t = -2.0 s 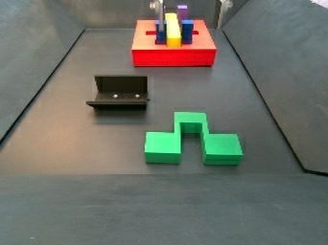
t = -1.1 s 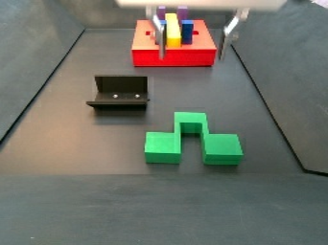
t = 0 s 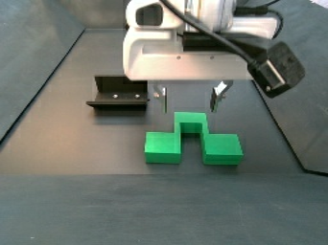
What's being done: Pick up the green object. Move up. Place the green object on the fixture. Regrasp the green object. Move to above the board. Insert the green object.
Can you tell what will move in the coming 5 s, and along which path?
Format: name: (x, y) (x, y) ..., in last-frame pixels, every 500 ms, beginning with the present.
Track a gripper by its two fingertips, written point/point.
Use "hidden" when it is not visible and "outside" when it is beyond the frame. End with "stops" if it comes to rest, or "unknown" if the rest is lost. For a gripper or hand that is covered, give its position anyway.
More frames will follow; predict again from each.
green arch-shaped block: (193, 141) (193, 141) (193, 142) (193, 142) (193, 142) (193, 142) (193, 142) (193, 141) (193, 140) (194, 137) (198, 128)
gripper: (164, 108)/(209, 109) (168, 116)/(211, 114) (173, 117)/(215, 117) (175, 118)/(216, 119) (175, 117)/(217, 120) (176, 121)/(218, 124) (176, 122)/(217, 126) (187, 123)/(206, 125) (185, 119)/(203, 122) stops

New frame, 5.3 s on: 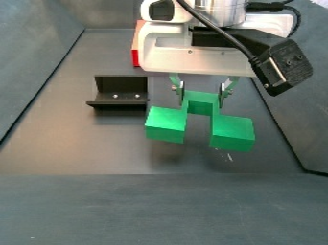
green arch-shaped block: (200, 122) (202, 125) (201, 105) (193, 89) (174, 84) (151, 76) (132, 68) (117, 63) (107, 62) (105, 64) (109, 69)
gripper: (188, 102)/(208, 104) (190, 105)/(209, 107) (186, 90)/(205, 91) (181, 71)/(201, 71) (162, 66)/(181, 68) (140, 53)/(160, 55) (124, 46)/(143, 48) (108, 41)/(128, 42) (96, 39)/(116, 40) (94, 40)/(113, 41) (100, 47)/(117, 48)

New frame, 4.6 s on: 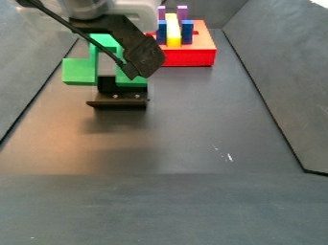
green arch-shaped block: (106, 64) (110, 71) (119, 79) (120, 77) (116, 81) (116, 85) stops
gripper: (96, 42)/(114, 43) (100, 48)/(118, 49) (110, 57)/(127, 57) (112, 55)/(129, 55) (108, 59)/(125, 59) (100, 60)/(131, 60) (89, 51)/(129, 51) (85, 49)/(127, 46) (82, 53)/(124, 46) (79, 50)/(121, 43) (74, 43)/(115, 39)

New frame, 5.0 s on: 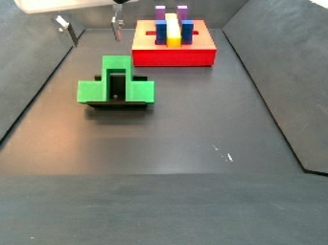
gripper: (74, 43)/(115, 39) (70, 45)/(109, 43) (81, 41)/(119, 38) (86, 43)/(124, 41) (92, 52)/(129, 50) (98, 53)/(135, 51) (92, 52)/(129, 51) (97, 59)/(134, 57) (102, 65)/(138, 63) (103, 71)/(138, 69) (113, 69)/(129, 69)

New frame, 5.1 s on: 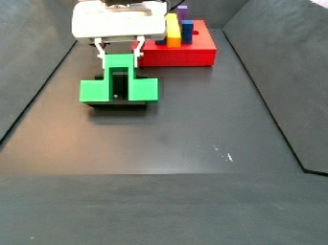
green arch-shaped block: (119, 83) (121, 82) (125, 83) (125, 76) hidden hidden hidden hidden hidden hidden hidden
gripper: (112, 69)/(128, 68) (113, 69)/(130, 69) (118, 69)/(134, 69) (112, 35)/(131, 34) outside outside outside outside outside outside outside

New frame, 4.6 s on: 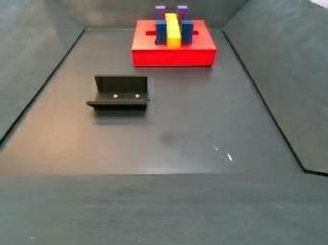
green arch-shaped block: hidden hidden hidden (169, 1) (169, 4) (169, 6) (169, 8) (171, 9) (172, 9) (173, 10) (175, 10)

